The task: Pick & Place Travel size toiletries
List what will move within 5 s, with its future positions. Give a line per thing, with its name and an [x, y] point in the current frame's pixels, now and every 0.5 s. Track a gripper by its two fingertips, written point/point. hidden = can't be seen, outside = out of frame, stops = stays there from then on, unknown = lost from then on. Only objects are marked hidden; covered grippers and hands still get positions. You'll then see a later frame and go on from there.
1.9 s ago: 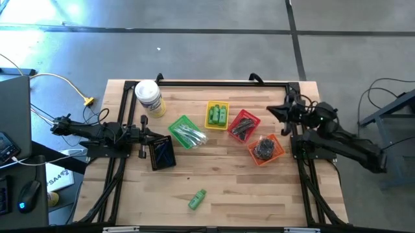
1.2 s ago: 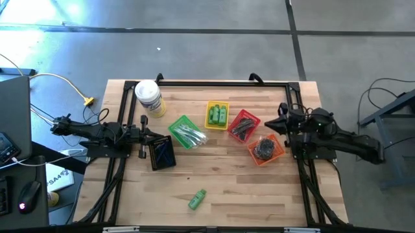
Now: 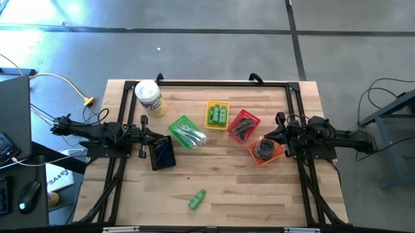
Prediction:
robot's left gripper: [164, 136]/[164, 136] [164, 136]/[164, 136] [171, 137]/[171, 137] [192, 157]/[192, 157] [199, 170]/[199, 174] [201, 186]/[202, 197] [197, 193]/[201, 207] [195, 190]/[201, 204] [195, 190]/[201, 203] [193, 190]/[198, 200] [192, 190]/[195, 197]

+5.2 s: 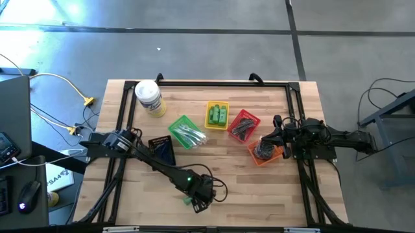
small green toiletry bottle: [193, 196] hidden hidden [174, 127] [169, 130] [164, 132] [160, 135] stops
robot's left gripper: [192, 189]/[195, 198] [200, 189]/[201, 196] [200, 157]/[200, 165] [186, 122]/[186, 129] [165, 121]/[165, 127] [161, 126]/[161, 132] [163, 129]/[163, 135] [163, 131]/[163, 137] stops

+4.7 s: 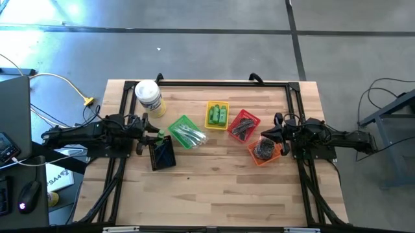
small green toiletry bottle: [160, 138] [160, 137] [160, 136] [160, 136] [160, 135] [160, 135] [160, 134] [162, 133] [165, 131] [170, 128] [177, 125]
robot's left gripper: [163, 132]/[163, 138] [163, 131]/[163, 137] [163, 130]/[163, 136] [163, 129]/[163, 135] [163, 129]/[163, 135] [163, 130]/[163, 136] [163, 129]/[163, 135] [164, 126]/[164, 132] [168, 125]/[168, 131] [172, 122]/[172, 128] [180, 119]/[181, 125]

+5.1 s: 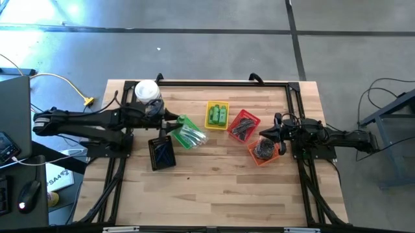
small green toiletry bottle: [178, 124] [191, 120] [198, 116] [201, 107] [206, 104] [207, 102] [212, 104] [217, 108] [218, 112] stops
robot's left gripper: [182, 118]/[183, 124] [194, 114]/[195, 120] [202, 110]/[204, 116] [204, 101]/[206, 106] [208, 98]/[210, 102] [209, 97]/[211, 101] [210, 98]/[213, 101] [217, 101]/[221, 104] [217, 108]/[221, 110] [217, 112]/[221, 114] [217, 113]/[222, 116]

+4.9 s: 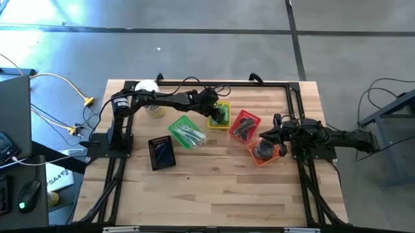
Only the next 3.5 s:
robot's left gripper: [217, 112]/[221, 115] [216, 113]/[222, 117] [215, 112]/[220, 117] [211, 107]/[216, 113] [204, 104]/[206, 112] [195, 129]/[195, 129] [180, 137]/[180, 137] [171, 143]/[171, 143]

